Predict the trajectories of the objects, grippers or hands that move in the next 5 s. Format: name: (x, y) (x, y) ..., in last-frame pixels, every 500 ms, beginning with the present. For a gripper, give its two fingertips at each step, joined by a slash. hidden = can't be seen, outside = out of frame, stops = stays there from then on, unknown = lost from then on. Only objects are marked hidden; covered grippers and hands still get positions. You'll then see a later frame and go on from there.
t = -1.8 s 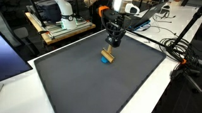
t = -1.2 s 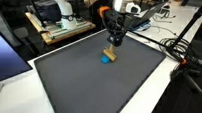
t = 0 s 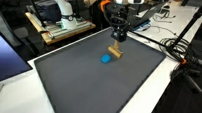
wooden hand roller: (116, 49) (112, 51) (109, 53) (109, 54) (108, 54) (108, 54) (106, 55) (103, 56) (102, 57) (103, 56) (106, 55)
gripper: (120, 39)/(115, 36) (116, 41)/(111, 38) (113, 44)/(109, 40) (113, 44)/(109, 41) (112, 45)/(108, 41) (111, 45)/(108, 42) (110, 46)/(106, 42) (107, 47)/(104, 43) (107, 48)/(103, 44) (108, 47)/(104, 44) (111, 45)/(107, 42)

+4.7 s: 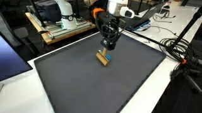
wooden hand roller: (103, 56) (107, 54) (109, 53) (110, 53) (114, 47) (115, 38) (113, 37) (110, 38) (108, 40) (109, 42) (108, 50)
gripper: (109, 47)/(105, 43) (113, 44)/(108, 41) (115, 43)/(110, 40) (115, 43)/(111, 40) (118, 39)/(114, 36) (118, 23)/(115, 21) (113, 22)/(114, 19) (105, 23)/(109, 22) (109, 26)/(113, 24) (109, 29)/(114, 27) (108, 39)/(112, 37)

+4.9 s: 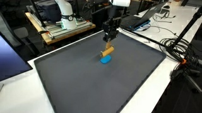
wooden hand roller: (108, 49) (108, 53) (109, 54) (109, 55) (108, 54) (107, 54) stops
gripper: (108, 38)/(112, 36) (108, 42)/(113, 40) (108, 44)/(113, 42) (109, 45)/(113, 42) (108, 45)/(112, 42) stops

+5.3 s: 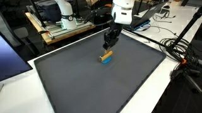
wooden hand roller: (107, 54) (109, 56) (112, 59) (114, 60) (113, 56) (109, 53) (106, 52) stops
gripper: (107, 46)/(112, 43) (110, 47)/(114, 44) (112, 50)/(116, 47) (114, 50)/(118, 47) (112, 44)/(116, 42) (107, 43)/(112, 40) (106, 43)/(110, 41) (106, 44)/(110, 41) stops

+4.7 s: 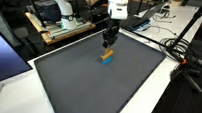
wooden hand roller: (107, 53) (107, 53) (108, 53) (108, 54) (108, 54) (109, 55) (110, 56) (113, 58) (117, 59) (117, 52) (114, 35)
gripper: (107, 44)/(111, 42) (107, 44)/(111, 42) (108, 45)/(112, 42) (108, 45)/(112, 42) (108, 45)/(112, 42) (109, 45)/(113, 43) (110, 46)/(114, 43) (113, 49)/(116, 46) (116, 50)/(119, 47) (116, 40)/(120, 37) (112, 20)/(115, 18)

